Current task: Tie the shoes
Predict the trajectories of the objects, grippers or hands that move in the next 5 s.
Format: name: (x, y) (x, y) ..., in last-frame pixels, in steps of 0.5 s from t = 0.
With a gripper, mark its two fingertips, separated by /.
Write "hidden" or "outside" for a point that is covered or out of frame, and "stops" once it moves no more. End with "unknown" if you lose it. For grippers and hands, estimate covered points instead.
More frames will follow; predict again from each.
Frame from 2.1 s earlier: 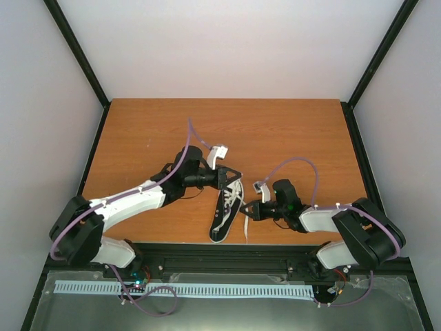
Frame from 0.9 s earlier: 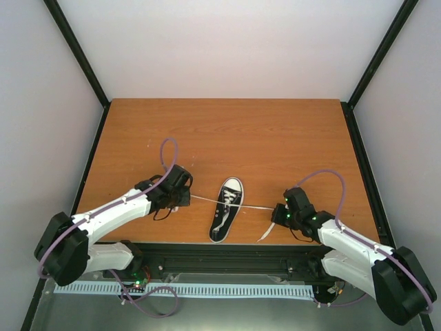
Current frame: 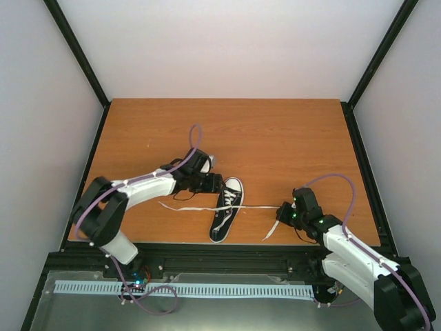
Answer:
black canvas sneaker: (227, 210) (232, 206) (234, 200) (236, 193) (237, 191) stops
white shoelace: (227, 207) (230, 205) (232, 200) (234, 194) (235, 192) (235, 192) (236, 192) (237, 189) stops
robot's left gripper: (210, 186)/(225, 186) (225, 191)/(227, 191) (226, 182)/(228, 182) (218, 174)/(233, 174) (217, 188)/(227, 194) (226, 192)/(232, 198) (230, 191)/(231, 192) (234, 190)/(234, 190) stops
robot's right gripper: (278, 211)/(279, 211) (277, 210)/(277, 210) (273, 202)/(274, 202) (273, 202)/(273, 202) (272, 202)/(272, 202) (271, 202)/(272, 202) (272, 202)/(272, 202) (271, 180)/(271, 180) (225, 153)/(238, 156) (245, 171)/(261, 174) (233, 166)/(251, 165)

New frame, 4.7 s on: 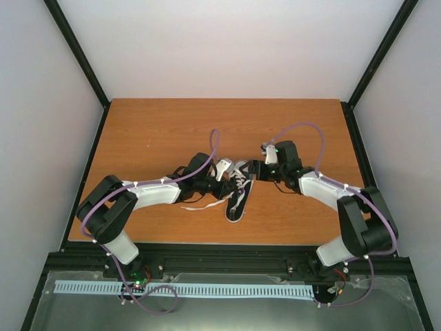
robot's right gripper: (239, 170)/(255, 171) (251, 159)/(272, 161) (281, 147)/(303, 154) (279, 160)/(297, 166) (268, 180)/(278, 183) (260, 171)/(260, 171) (228, 157)/(239, 158) (247, 170)/(259, 172) (240, 190)/(248, 193) (234, 195)/(241, 195) (232, 194)/(237, 194)

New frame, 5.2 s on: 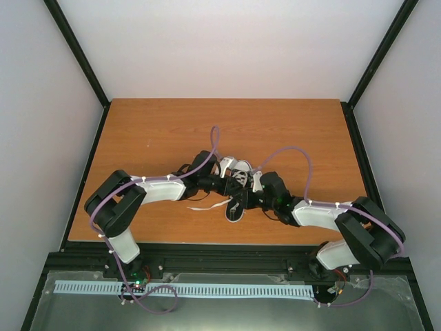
white shoelace: (234, 190) (234, 190) (233, 190) (233, 190) (232, 191) (234, 196) (236, 201) stops
robot's left gripper: (242, 187)/(242, 187) (232, 182)/(240, 185) (218, 187)/(226, 190) (222, 186)/(226, 187) (218, 179)/(218, 179) (234, 216)/(234, 216) (228, 210)/(239, 213) (222, 182)/(231, 183) (234, 186)/(240, 186) (239, 187)/(241, 187) (239, 187)/(239, 187)
robot's right gripper: (233, 194)/(236, 194) (235, 193)/(235, 193) (235, 192)/(235, 192) (234, 192)/(234, 192) (233, 188)/(233, 188) (231, 186)/(232, 186) (232, 186)/(232, 186) (234, 192)/(234, 192) (233, 192)/(233, 192) (233, 192)/(233, 192) (237, 189)/(247, 185)

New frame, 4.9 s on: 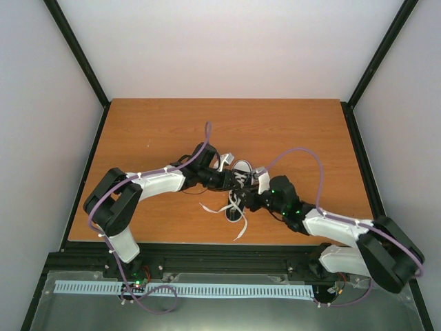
robot's left gripper: (240, 187)/(240, 187) (238, 185)/(238, 185) (238, 185)/(238, 185) (238, 187)/(238, 187) (238, 199)/(238, 199) (231, 201)/(237, 204) (222, 187)/(231, 189) (228, 189)/(234, 189) (235, 190)/(235, 191) (236, 183)/(236, 183) (234, 185)/(234, 185)
robot's right gripper: (236, 191)/(242, 188) (241, 206)/(248, 202) (240, 214)/(245, 212) (250, 203)/(250, 203) (249, 183)/(249, 183) (243, 190)/(243, 190) (243, 190)/(243, 190) (243, 190)/(243, 190) (243, 190)/(243, 190) (242, 185)/(242, 185) (235, 186)/(235, 186)

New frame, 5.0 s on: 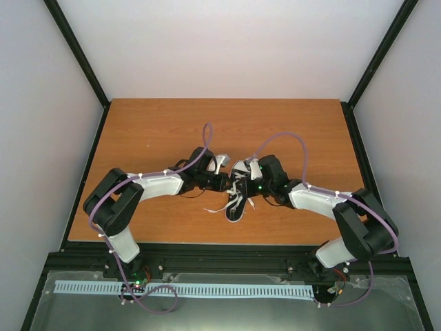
robot's right gripper: (235, 185)/(235, 185) (238, 190)/(238, 190) (238, 189)/(238, 189) (238, 189)/(238, 189) (238, 189)/(238, 189) (238, 189)/(238, 189) (238, 189)/(239, 189) (239, 190)/(239, 190) (244, 188)/(251, 186) (234, 193)/(243, 188) (228, 195)/(236, 189)

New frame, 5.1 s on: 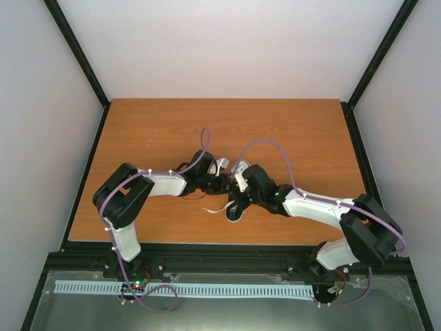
robot's left gripper: (236, 188)/(236, 188) (234, 187)/(234, 187) (227, 184)/(227, 184) (224, 184)/(224, 184) (220, 183)/(220, 183) (218, 183)/(218, 183) (225, 181)/(225, 181) (226, 180)/(226, 180) stops
robot's right gripper: (229, 194)/(235, 190) (236, 184)/(236, 183) (249, 184)/(249, 184) (255, 185)/(256, 185) (260, 185)/(261, 185) (259, 185)/(259, 185) (249, 206)/(254, 207) (254, 187)/(264, 190) (250, 184)/(256, 190) (248, 182)/(250, 184) (252, 181)/(252, 181)

